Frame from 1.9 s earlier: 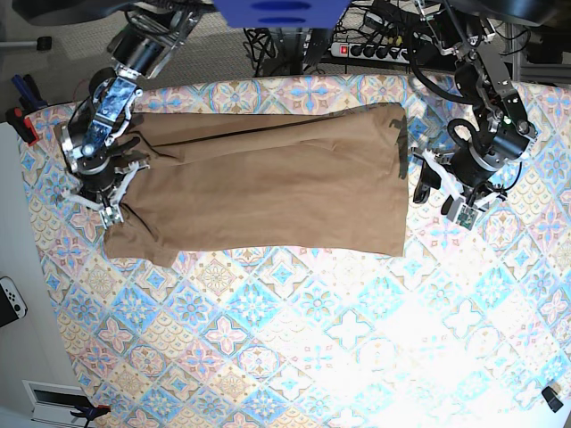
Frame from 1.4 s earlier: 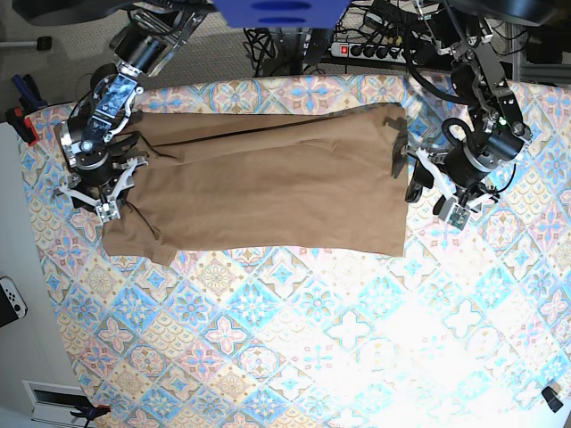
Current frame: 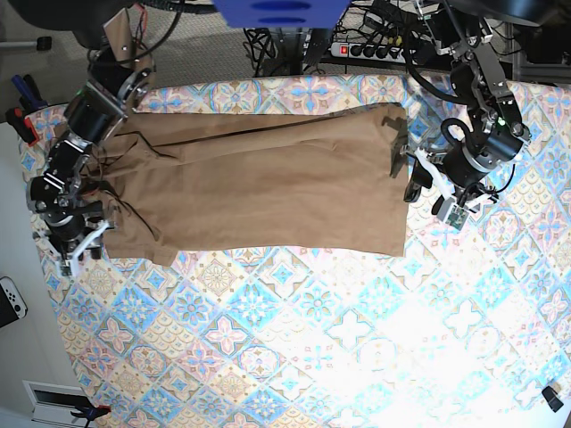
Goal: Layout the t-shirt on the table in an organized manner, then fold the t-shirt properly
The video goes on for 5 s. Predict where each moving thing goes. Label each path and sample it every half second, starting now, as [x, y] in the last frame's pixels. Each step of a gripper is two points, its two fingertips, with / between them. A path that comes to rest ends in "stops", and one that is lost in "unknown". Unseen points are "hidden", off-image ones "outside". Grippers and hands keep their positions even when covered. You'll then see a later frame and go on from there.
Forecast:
robot's left gripper: [429, 217]/[406, 205] [430, 217]/[407, 205] [446, 232]/[423, 222] [466, 249]/[443, 243] [436, 244]/[414, 240] [403, 248]/[384, 243] [367, 238]/[366, 237] [379, 235]/[378, 235] [380, 235]/[380, 235] [382, 235]/[382, 234] [388, 234]/[387, 234]
robot's right gripper: [96, 243]/[82, 244] [113, 228]/[100, 228] [121, 233]/[107, 235] [119, 231]/[105, 233] [115, 230]/[102, 233] [113, 230]/[99, 233] [99, 229]/[93, 231] [97, 238]/[97, 238] [109, 239]/[84, 243] [116, 229]/[94, 231] [122, 238]/[103, 238]

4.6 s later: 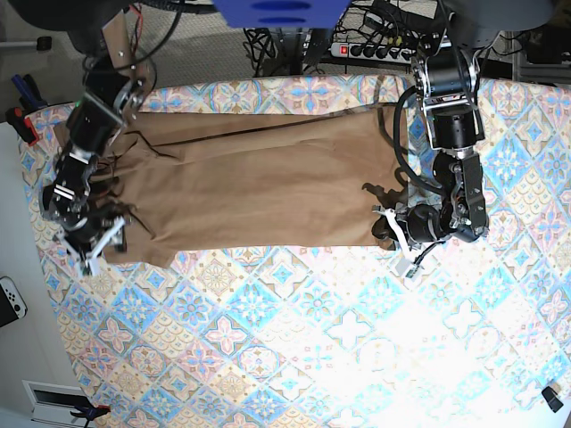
brown t-shirt: [249, 181] [249, 180] [249, 179] [249, 176] [249, 170] [248, 164] [245, 156] [243, 146] [244, 141] [244, 137] [250, 136]
robot's left gripper: [382, 234]/[382, 234] [388, 234]/[387, 234] [394, 234]/[393, 233] [400, 233]/[399, 232] [420, 225]/[420, 225] [419, 204]/[418, 203] [417, 182]/[416, 181] [414, 167]/[413, 167] [414, 153]/[413, 153] [417, 150]/[402, 139] [436, 159]/[412, 150]
robot's right gripper: [116, 239]/[95, 241] [124, 237]/[105, 238] [119, 235]/[118, 236] [104, 233]/[103, 233] [91, 237]/[90, 237] [88, 221]/[86, 222] [77, 197]/[76, 197] [81, 176]/[79, 176] [82, 164]/[81, 164] [86, 154]/[84, 154] [91, 151]/[75, 151]

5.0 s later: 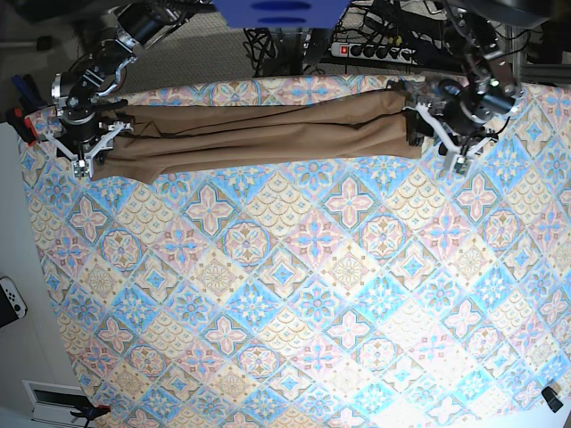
brown t-shirt: [250, 136] [250, 136] [248, 137] [246, 137] [256, 157] [254, 167] [237, 164] [222, 160] [219, 158] [223, 157] [227, 158]
robot's left gripper: [436, 159]/[412, 150] [440, 144]/[417, 137] [402, 135]/[381, 126] [376, 137]/[372, 135] [408, 189]/[405, 187] [421, 229]/[418, 227] [387, 237]/[383, 234] [283, 196]/[281, 192] [244, 179]/[242, 175] [224, 206]/[209, 176] [305, 189]/[304, 189]
robot's right gripper: [91, 151]/[75, 151] [92, 151]/[75, 151] [92, 148]/[75, 148] [91, 149]/[74, 149] [91, 166]/[74, 166] [92, 165]/[75, 164] [92, 164]/[75, 164] [93, 163]/[76, 163] [93, 163]/[76, 163] [93, 163]/[76, 163] [86, 159]/[69, 158]

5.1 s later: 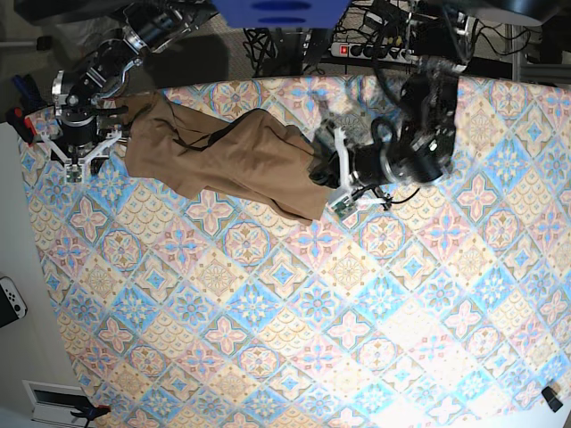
brown t-shirt: [227, 159] [227, 159] [227, 159] [227, 159] [228, 159] [233, 159] [233, 158] [227, 171] [224, 190] [241, 186] [262, 177]
robot's left gripper: [307, 184]/[307, 184] [307, 188]/[307, 187] [309, 186]/[309, 186] [310, 186]/[310, 185] [310, 186]/[309, 185] [310, 186]/[310, 186] [317, 186]/[317, 185] [326, 193]/[325, 193] [327, 195]/[327, 195] [321, 174]/[321, 174] [301, 172]/[300, 172]
robot's right gripper: [87, 162]/[69, 160] [83, 158]/[66, 153] [103, 131]/[81, 124] [91, 152]/[72, 147] [124, 129]/[110, 121] [168, 135]/[152, 133] [167, 130]/[165, 130] [130, 190]/[128, 190] [161, 212]/[158, 213] [215, 219]/[212, 220] [259, 188]/[256, 189]

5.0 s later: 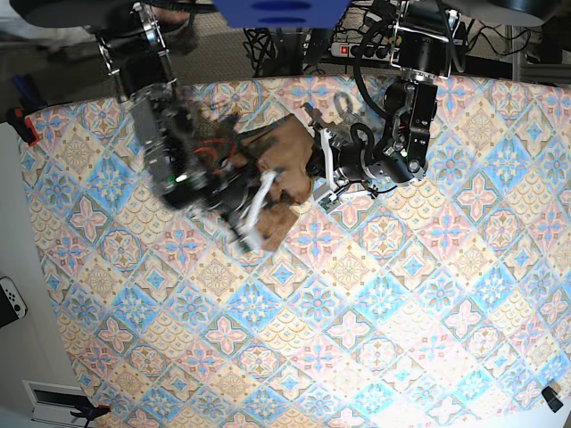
brown t-shirt: [262, 177] [272, 175] [282, 174] [287, 173] [287, 172] [287, 171] [285, 171] [284, 170] [282, 169] [283, 172] [285, 177]
robot's left gripper: [301, 172]/[300, 172] [332, 188]/[331, 188] [383, 195]/[382, 195] [384, 195]/[383, 195] [384, 195]/[383, 195] [383, 195]/[383, 195] [347, 204]/[347, 203] [292, 185]/[292, 184] [294, 173]/[294, 172] [265, 167]/[265, 166] [266, 108]/[266, 108]
robot's right gripper: [259, 188]/[256, 189] [297, 172]/[286, 179] [312, 153]/[299, 165] [327, 147]/[297, 176] [339, 163]/[308, 189] [306, 209]/[294, 217] [264, 176]/[264, 176] [265, 170]/[265, 170] [265, 177]/[265, 177] [226, 194]/[226, 194] [197, 199]/[196, 199]

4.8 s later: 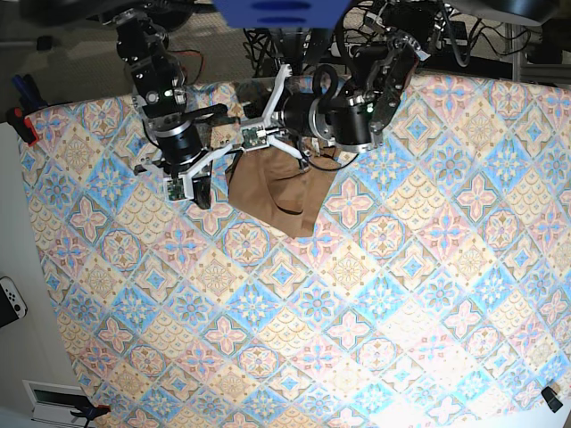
brown t-shirt: [284, 174] [288, 181] [289, 191] [291, 198] [289, 199] [273, 207] [248, 213] [228, 215] stops
robot's left gripper: [239, 116]/[239, 116] [287, 128]/[287, 128] [332, 189]/[331, 188] [356, 231]/[355, 231] [351, 153]/[351, 153] [338, 191]/[338, 190] [281, 240]/[281, 239] [318, 227]/[318, 226] [382, 162]/[381, 161] [367, 94]/[366, 94] [363, 55]/[362, 54]
robot's right gripper: [199, 197]/[199, 197] [197, 198]/[197, 198] [198, 198]/[198, 198] [199, 196]/[199, 197] [199, 197]/[198, 197] [198, 197]/[197, 197] [200, 168]/[200, 168] [186, 179]/[186, 179] [128, 150]/[128, 150] [101, 109]/[100, 108] [111, 58]/[111, 58]

